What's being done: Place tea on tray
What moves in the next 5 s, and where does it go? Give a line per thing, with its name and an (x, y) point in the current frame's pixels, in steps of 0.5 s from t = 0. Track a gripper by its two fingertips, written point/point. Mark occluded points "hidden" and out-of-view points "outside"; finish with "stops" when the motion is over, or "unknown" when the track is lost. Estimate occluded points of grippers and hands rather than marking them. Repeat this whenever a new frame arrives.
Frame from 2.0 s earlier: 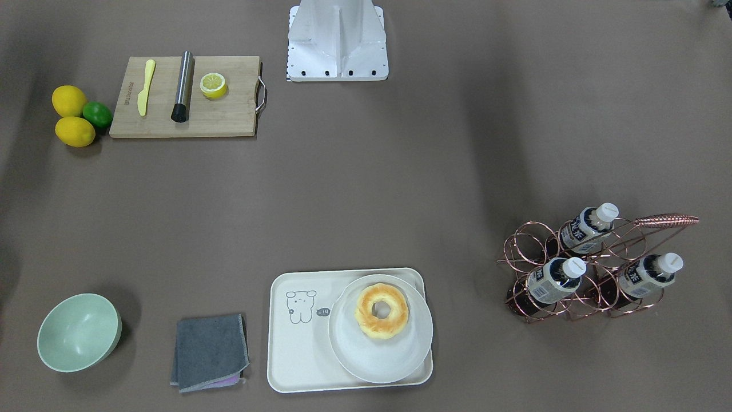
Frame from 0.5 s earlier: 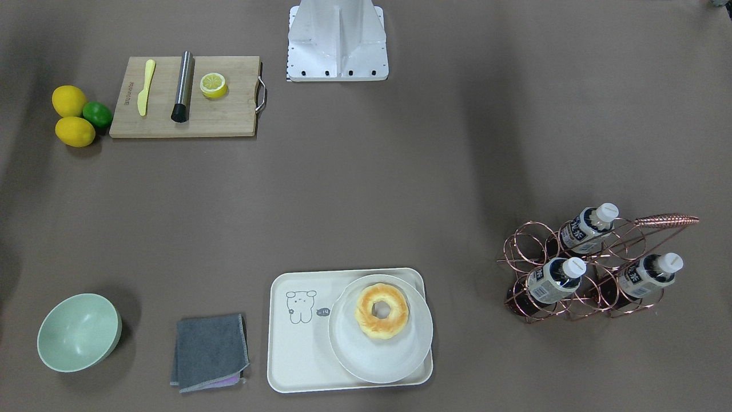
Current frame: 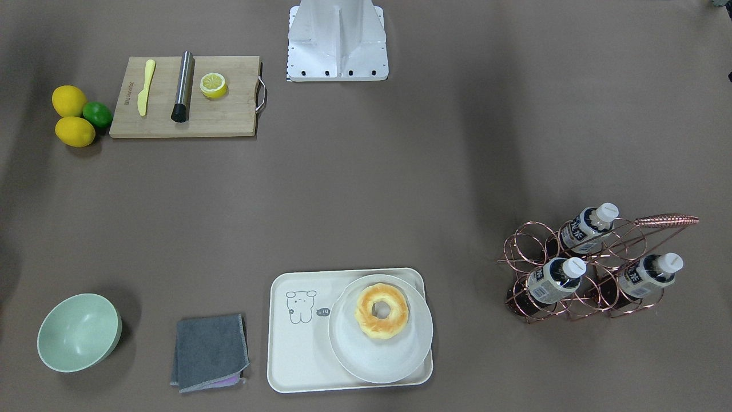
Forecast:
robot's left gripper: outside outside/(728, 76) outside/(727, 74) outside/(729, 75) outside/(730, 77) outside/(728, 79) outside/(717, 92) outside/(697, 110) (717, 144)/(670, 137) (653, 184)/(605, 178) (636, 209)/(588, 205)

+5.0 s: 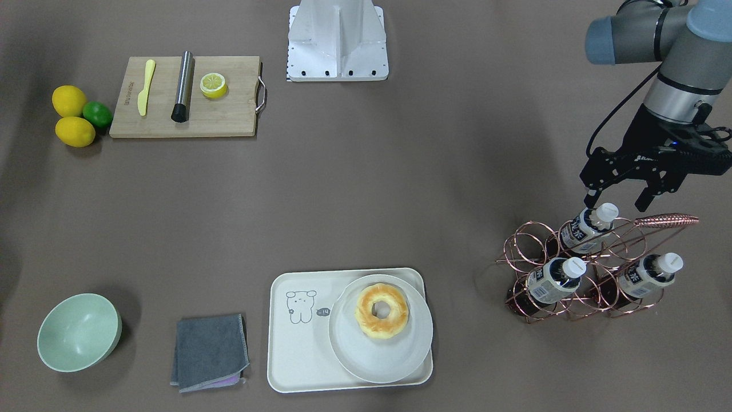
tea bottle with white cap: (580, 232) (580, 232) (580, 232) (579, 228) (573, 214) (566, 199) (536, 183) (448, 164) (361, 145) (344, 142) (341, 141)
robot's left gripper: (636, 210)/(588, 206) (629, 217)/(586, 215) (624, 220)/(593, 220) (617, 221)/(598, 221) (621, 216)/(602, 216) (671, 191)/(647, 191) (554, 164)/(533, 166) (422, 138)/(404, 143) (365, 125)/(349, 129) (355, 126)/(339, 130) (364, 121)/(332, 128)

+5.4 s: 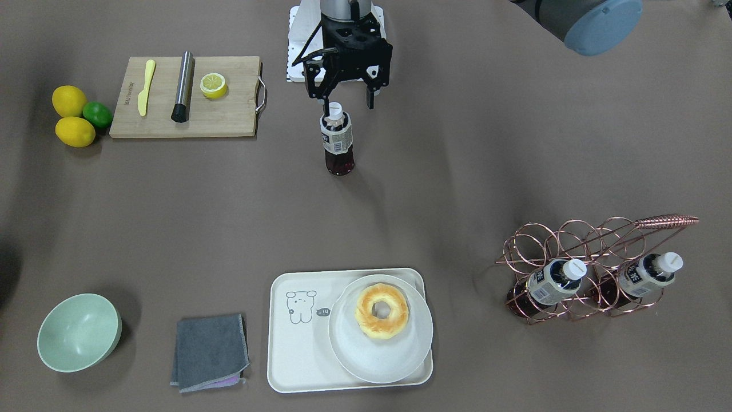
tea bottle with white cap: (337, 141) (340, 140) (340, 140) (340, 140) (340, 140) (340, 140) (340, 142) (341, 144) (326, 188) (308, 263) (294, 313)
robot's left gripper: (370, 108)/(331, 114) (440, 121)/(397, 124) (556, 155)/(511, 153) (632, 165)/(588, 156) (661, 157)/(618, 147) (668, 149)/(627, 138) (669, 146)/(628, 135) (670, 146)/(629, 134) (677, 135)/(637, 124) (686, 130)/(646, 119) (686, 130)/(646, 118)
robot's right gripper: outside (93, 135)/(49, 156) (285, 109)/(240, 124) (349, 86)/(303, 95) (359, 100)/(314, 105) (359, 109)/(317, 112) (353, 115)/(330, 117) (350, 116)/(333, 117) (329, 148)/(310, 149) (320, 256)/(299, 256) (299, 306)/(277, 307)

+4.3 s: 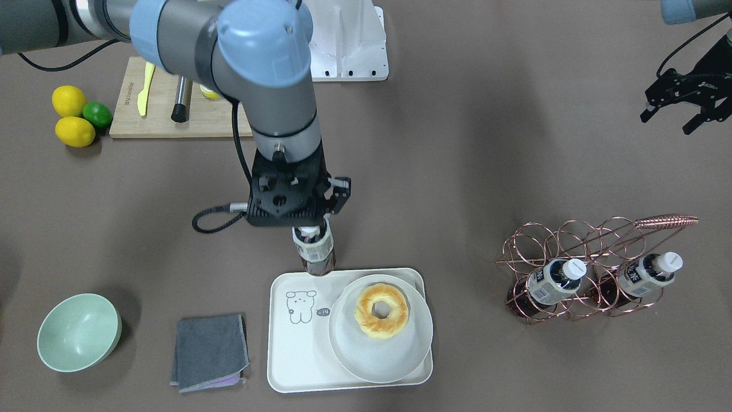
tea bottle with white cap: (313, 244) (296, 307) (295, 313) stops
robot's left gripper: (684, 131)/(644, 120) (686, 129)/(646, 118) (685, 130)/(645, 119) (685, 131)/(645, 120) (685, 131)/(645, 121) (684, 134)/(644, 124) (688, 136)/(648, 126) (729, 131)/(687, 124) outside/(729, 115) outside outside
robot's right gripper: (320, 221)/(300, 221) (301, 298)/(279, 298) (300, 310)/(279, 311) (305, 306)/(284, 307) (307, 305)/(282, 306) (296, 280)/(239, 284) (186, 230)/(131, 240) (30, 209)/outside outside outside outside

